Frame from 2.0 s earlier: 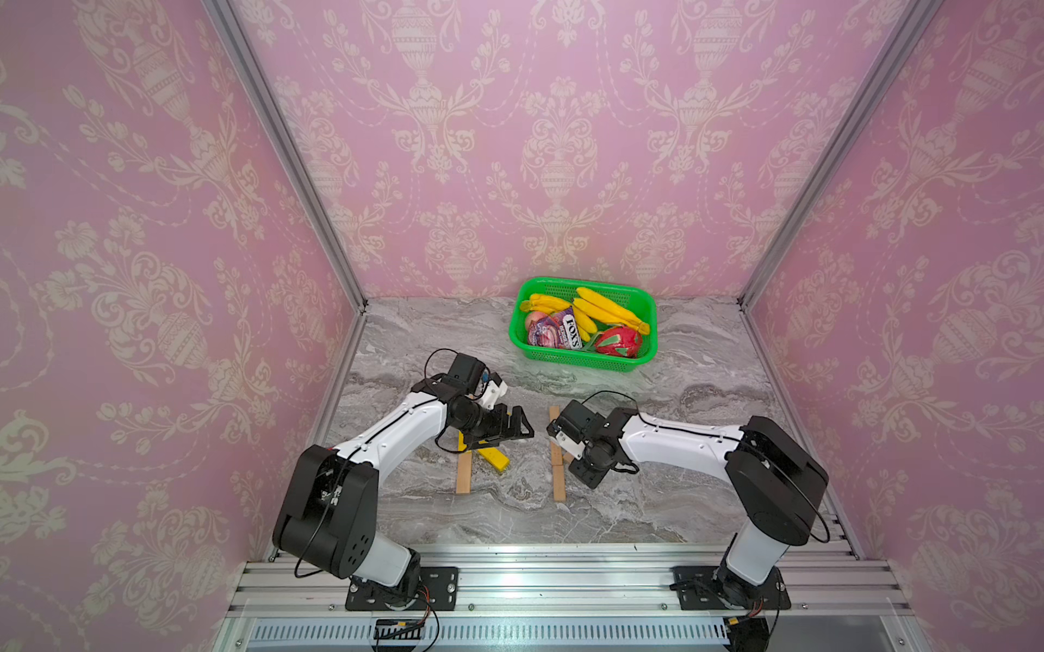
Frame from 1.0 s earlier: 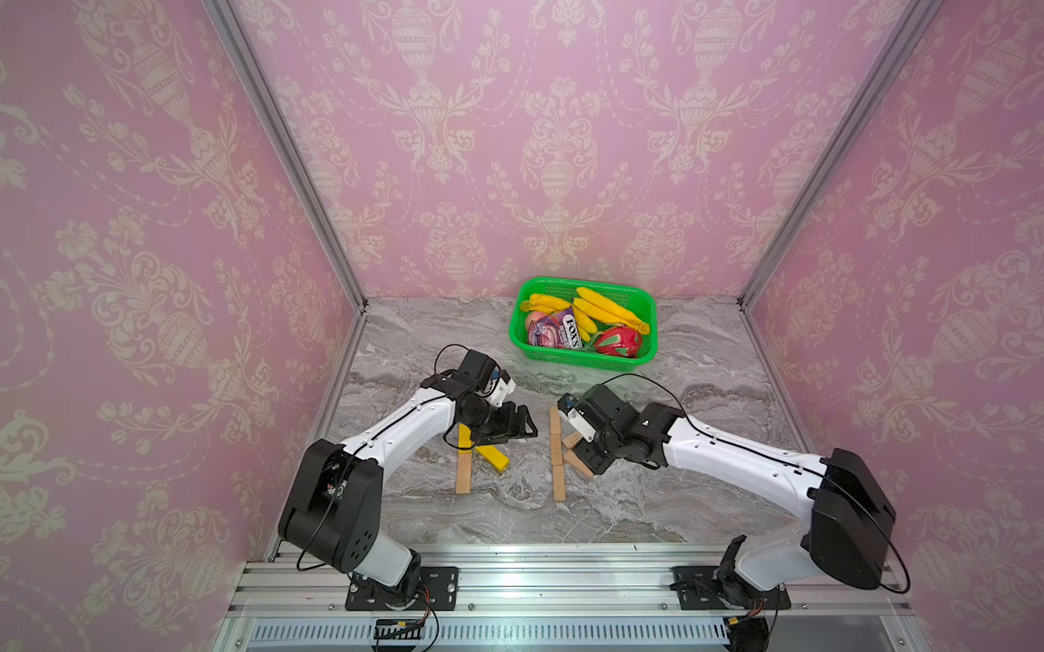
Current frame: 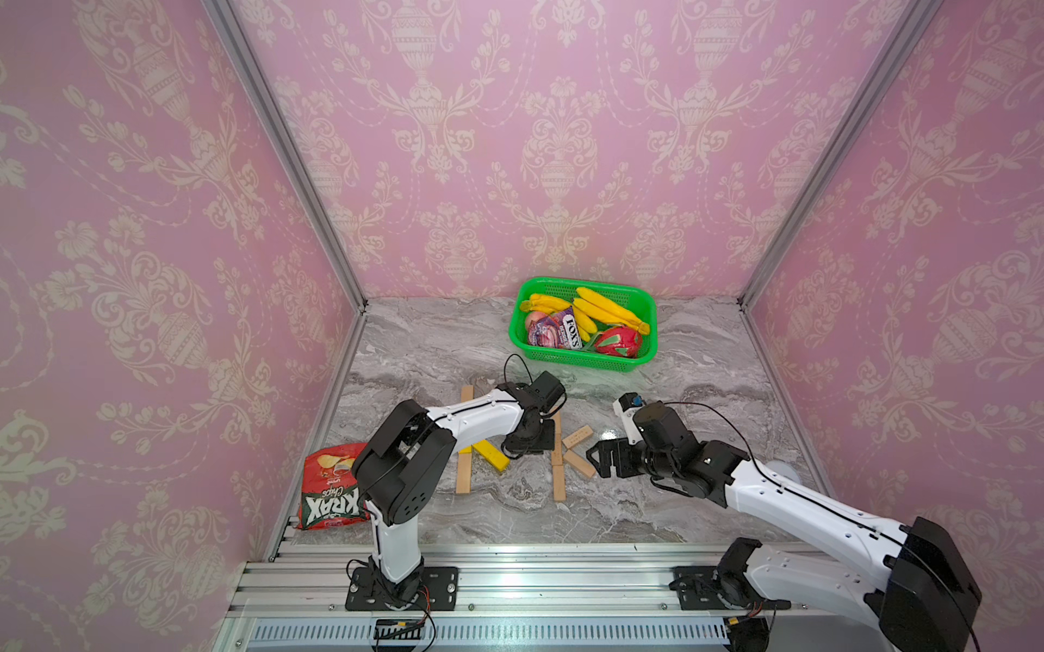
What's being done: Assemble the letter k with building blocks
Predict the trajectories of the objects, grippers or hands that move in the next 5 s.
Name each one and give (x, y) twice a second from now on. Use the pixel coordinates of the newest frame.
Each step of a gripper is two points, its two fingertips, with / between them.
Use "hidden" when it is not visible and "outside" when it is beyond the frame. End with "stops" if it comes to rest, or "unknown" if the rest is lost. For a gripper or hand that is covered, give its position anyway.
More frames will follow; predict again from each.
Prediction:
robot's right gripper: (587, 454)/(623, 449) (587, 459)/(622, 458) (592, 460)/(626, 459) (594, 459)/(628, 460) (596, 419)/(632, 421) (600, 429)/(636, 428) (602, 427)/(638, 425) (597, 423)/(632, 421) stops

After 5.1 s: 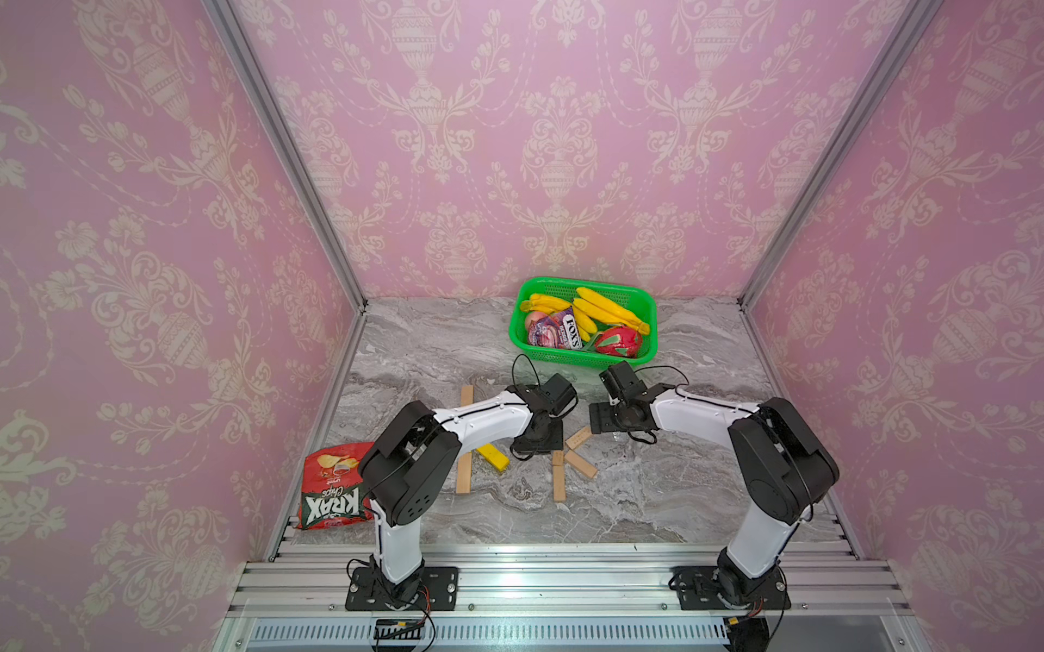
robot's left gripper: (545, 449)/(545, 449) (545, 449)/(545, 449) (544, 450)/(545, 449) (544, 450)/(545, 450) (541, 448)/(559, 449) (550, 431)/(565, 431) (547, 417)/(560, 417) stops
robot's right gripper: (593, 422)/(627, 420) (594, 423)/(627, 421) (588, 424)/(621, 421) (589, 424)/(623, 421) (603, 431)/(638, 430) (610, 450)/(647, 452) (614, 459)/(650, 462) stops

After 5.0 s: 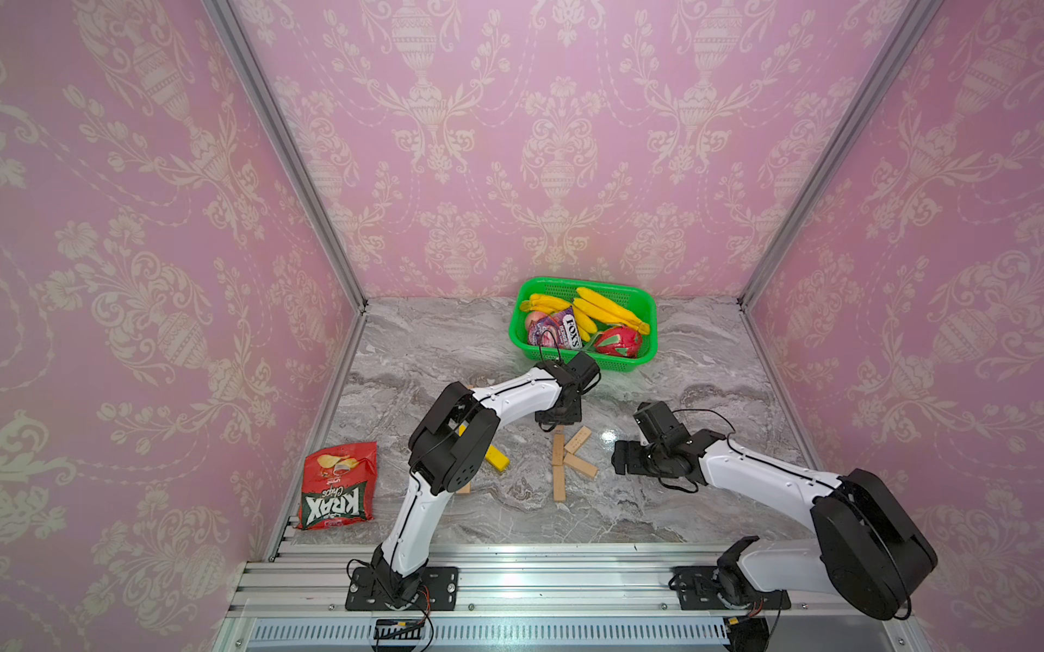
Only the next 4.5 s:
robot's left gripper: (553, 418)/(563, 418) (554, 423)/(565, 422) (553, 425)/(563, 424) (536, 424)/(574, 424) (519, 404)/(561, 409) (416, 405)/(461, 405) (390, 404)/(433, 398) (399, 400)/(440, 397) stops
robot's right gripper: (613, 461)/(648, 463) (611, 459)/(646, 462) (610, 459)/(645, 462) (609, 457)/(644, 460) (608, 450)/(645, 451) (653, 433)/(696, 437) (700, 426)/(746, 437) (686, 407)/(728, 413) (673, 390)/(711, 391) (674, 387)/(713, 389)

